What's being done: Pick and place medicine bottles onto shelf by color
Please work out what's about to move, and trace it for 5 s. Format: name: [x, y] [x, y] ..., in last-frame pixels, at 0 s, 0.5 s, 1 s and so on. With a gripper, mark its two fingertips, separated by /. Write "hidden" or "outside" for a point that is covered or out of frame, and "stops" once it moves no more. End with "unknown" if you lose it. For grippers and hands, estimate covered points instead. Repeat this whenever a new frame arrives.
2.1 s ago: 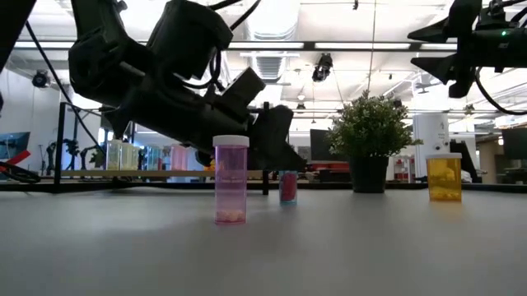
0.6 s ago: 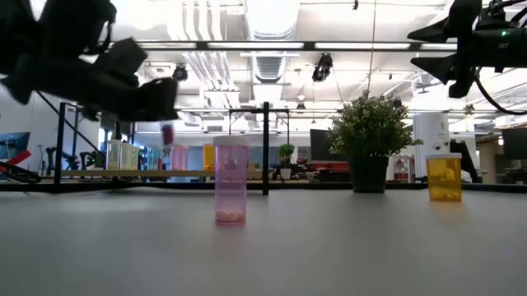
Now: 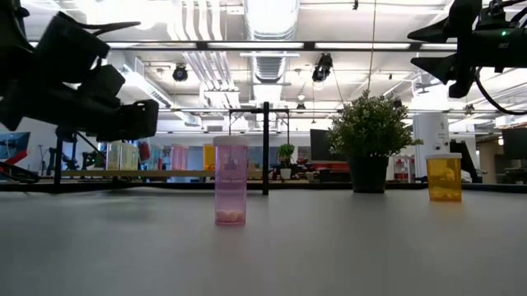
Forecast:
robot's left gripper: [142, 132]/[150, 131] [146, 138]/[155, 138] [143, 142]/[152, 142] [139, 143]/[148, 144] [137, 146]/[148, 146] [137, 142]/[151, 141] [138, 122]/[152, 121] [172, 78]/[181, 72] [215, 42]/[221, 31] outside [249, 51]/[259, 16]

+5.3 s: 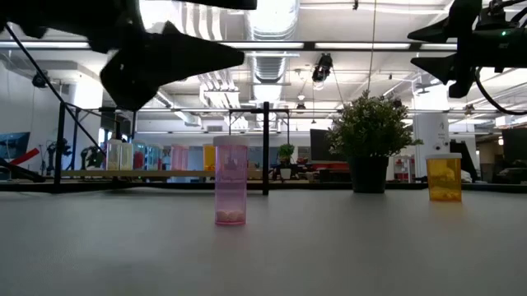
pink medicine bottle: [231, 180] [231, 180] [231, 180] [232, 177] [234, 169] [237, 160] [238, 129] [223, 118] [193, 136] [170, 150] [166, 155]
robot's left gripper: [239, 51]/outside [225, 83]/[233, 54] [224, 123]/[233, 104] [239, 143]/[255, 131] [241, 148]/[249, 143] [245, 135]/[252, 128] [241, 90]/[251, 85] [222, 119]/[230, 116] [193, 126]/[201, 125] [178, 138]/[186, 137] [168, 144]/[176, 144]

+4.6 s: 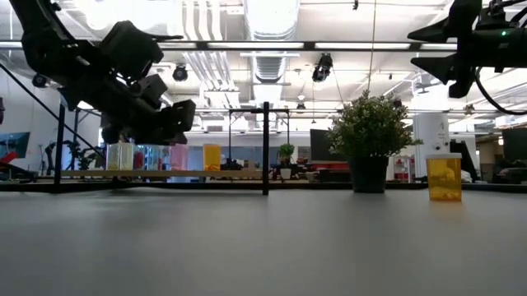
robot's left gripper: [176, 141]/[183, 139] [168, 145]/[176, 145] [168, 146]/[177, 145] [167, 147]/[178, 146] [169, 140]/[181, 138] [175, 111]/[186, 110] [195, 72]/[206, 67] [217, 39]/[225, 36] [190, 6]/outside [190, 12]/[197, 2] [196, 16]/[202, 5]
robot's right gripper: [404, 40]/[410, 60] [404, 40]/[410, 60] [404, 40]/[410, 60] [404, 40]/[410, 60] [404, 40]/[410, 60] [404, 40]/[410, 60] [404, 40]/[410, 60] [404, 40]/[410, 60] [418, 13]/[418, 39] [425, 3]/[419, 33] outside/[418, 20]

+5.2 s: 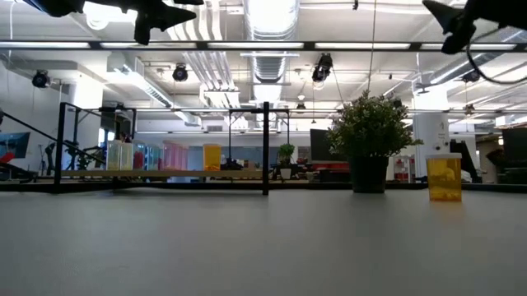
orange medicine bottle: [445, 177] [445, 177] [445, 177] [445, 177] [445, 177] [445, 177] [445, 177] [445, 177] [444, 177] [402, 151] [349, 118]
robot's left gripper: [195, 15]/[201, 3] [195, 13]/[201, 2] [196, 18]/[202, 7] [195, 17]/[201, 6] [187, 16]/[193, 5] [182, 16]/[187, 5] [183, 20]/[189, 10] stops
robot's right gripper: outside [410, 27]/[423, 48] [416, 69]/[435, 81] [422, 90]/[440, 98] [424, 103]/[444, 111] [420, 115]/[444, 121] [424, 144]/[440, 142] [426, 175]/[439, 168] [426, 176]/[438, 171] [412, 162]/[422, 160] [340, 113]/[347, 116]

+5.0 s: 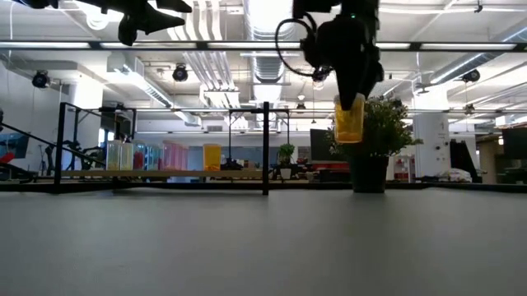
orange medicine bottle: [349, 118] [307, 120] [265, 122] [231, 157] [219, 172] [208, 177] stops
robot's left gripper: [184, 21]/[190, 11] [184, 24]/[189, 14] [183, 25]/[189, 15] [178, 21]/[184, 11] [174, 17]/[179, 7] [175, 19]/[180, 8] [175, 20]/[180, 9] [173, 17]/[179, 8] [167, 10]/outside [173, 18]/[178, 5] [175, 20]/[180, 7]
robot's right gripper: [340, 113]/[347, 116] [309, 112]/[312, 114] [267, 113]/[266, 114] [230, 153]/[231, 150] [209, 169]/[215, 165] [203, 167]/[213, 163] [219, 141]/[228, 140] [270, 117]/[279, 115] [355, 105]/[361, 104] outside outside

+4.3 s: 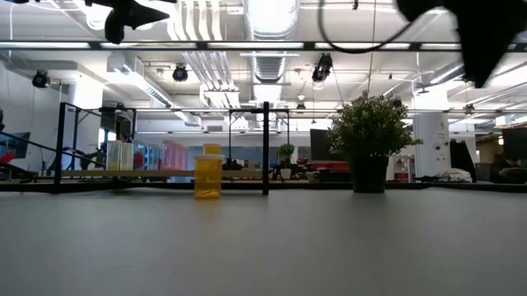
orange medicine bottle: hidden hidden hidden hidden hidden hidden [441, 154] [308, 143] [271, 164] [259, 175] [258, 176]
robot's left gripper: [171, 15]/[176, 2] [175, 20]/[180, 7] [176, 21]/[180, 7] [178, 24]/[184, 11] [180, 27]/[186, 14] [180, 26]/[185, 13] [180, 26]/[185, 13] [176, 22]/[181, 8] [171, 20]/[176, 6] stops
robot's right gripper: [463, 85]/[472, 96] outside outside outside outside outside [379, 136]/[392, 146] [282, 126]/[297, 133] [251, 150]/[267, 154] [242, 166]/[257, 167] [238, 163]/[256, 164]

